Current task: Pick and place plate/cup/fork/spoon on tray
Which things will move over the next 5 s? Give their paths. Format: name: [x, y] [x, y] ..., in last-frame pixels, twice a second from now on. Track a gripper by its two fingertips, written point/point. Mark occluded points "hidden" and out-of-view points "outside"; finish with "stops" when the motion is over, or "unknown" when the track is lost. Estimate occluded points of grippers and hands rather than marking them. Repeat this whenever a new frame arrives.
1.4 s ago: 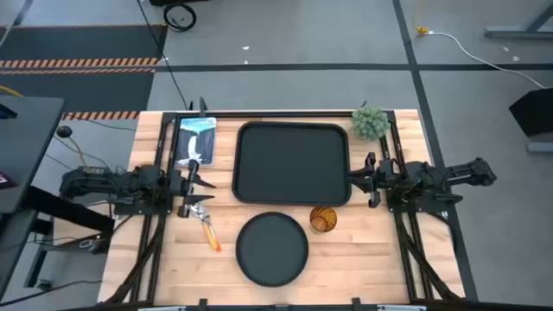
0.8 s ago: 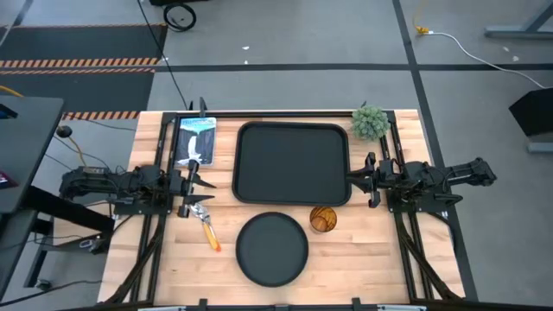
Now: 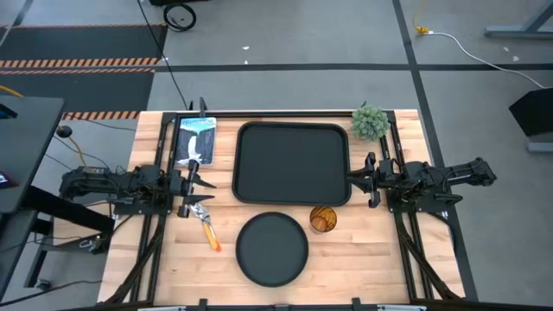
robot's left gripper: [216, 188]/[215, 196] [216, 188]/[215, 196] [211, 183]/[208, 189] [208, 163]/[206, 170] [231, 172]/[231, 178] [263, 180]/[263, 186] [289, 190]/[290, 196] [293, 193]/[295, 203] [302, 205]/[303, 215] [316, 204]/[318, 215] [313, 206]/[315, 216]

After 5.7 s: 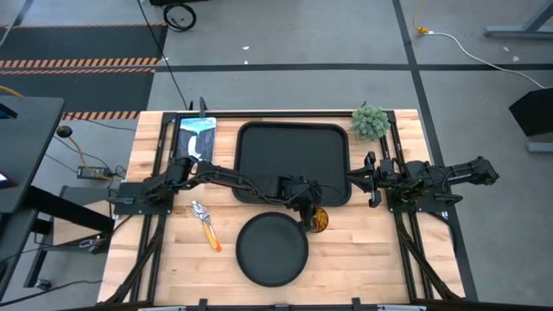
amber cup: [316, 219] [315, 219] [316, 207] [318, 179] [324, 148] [322, 145] [320, 142] [321, 141] [323, 141] [326, 142] [329, 140]
robot's left gripper: [316, 206]/[317, 210] [316, 207]/[316, 208] [315, 197]/[315, 197] [317, 162]/[317, 162] [321, 131]/[321, 131] [314, 129]/[315, 130] [314, 129]/[315, 132] [314, 121]/[317, 127] [304, 142]/[305, 147] [313, 142]/[313, 144] [320, 140]/[320, 140]

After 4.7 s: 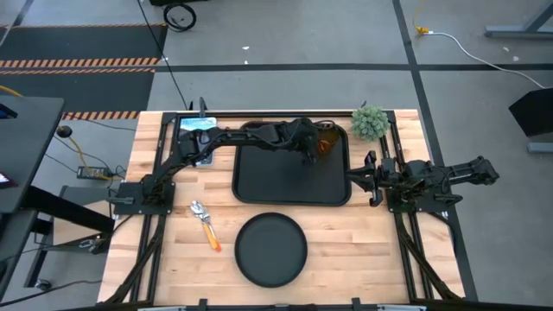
robot's left gripper: [315, 144]/[315, 144] [319, 139]/[319, 139] [315, 145]/[315, 145] [299, 180]/[299, 180] [295, 206]/[295, 206] [283, 217]/[283, 217] [268, 216]/[268, 216] [256, 228]/[256, 228] [246, 237]/[246, 237] [236, 223]/[240, 228] [241, 228]/[246, 233]

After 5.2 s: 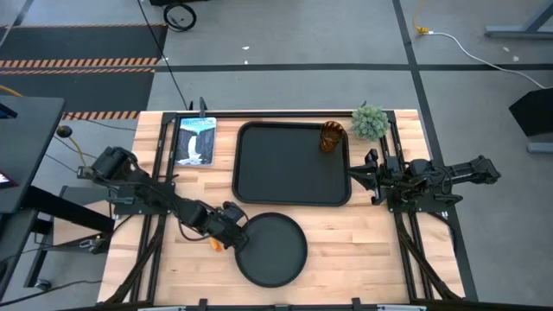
round black plate: [271, 250] [268, 253] [265, 256] [266, 254] [271, 244] [287, 214] [297, 185] [300, 171] stops
robot's left gripper: [242, 229]/[247, 235] [241, 230]/[244, 234] [241, 231]/[243, 234] [242, 231]/[242, 231] [246, 224]/[246, 224] [264, 192]/[264, 192] [276, 158]/[276, 158] [275, 153]/[275, 153] [275, 150]/[279, 152] [261, 150]/[264, 153] [270, 161]/[272, 163]

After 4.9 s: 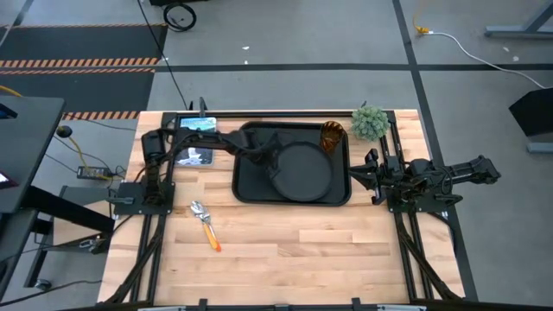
robot's left gripper: [268, 159]/[269, 162] [256, 168]/[257, 170] [232, 179]/[232, 181] [224, 188]/[225, 190] [220, 195]/[226, 198] [216, 214]/[223, 216] [212, 225]/[219, 226] [205, 230]/[213, 230] stops

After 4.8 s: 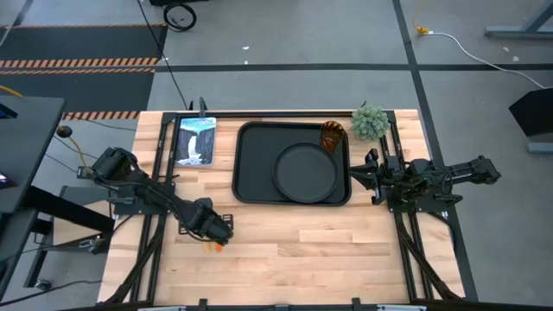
fork with orange-red handle: [209, 228] [211, 223] [213, 219] [225, 202] [251, 182] [258, 174] [260, 168] stops
robot's left gripper: [208, 227]/[215, 227] [211, 228]/[213, 228] [213, 224]/[214, 224] [225, 201]/[225, 201] [251, 177]/[252, 177] [264, 172]/[265, 172] [262, 167]/[262, 167] [264, 165]/[264, 165] [263, 166]/[264, 166] [262, 166]/[265, 166] [246, 185]/[250, 186]

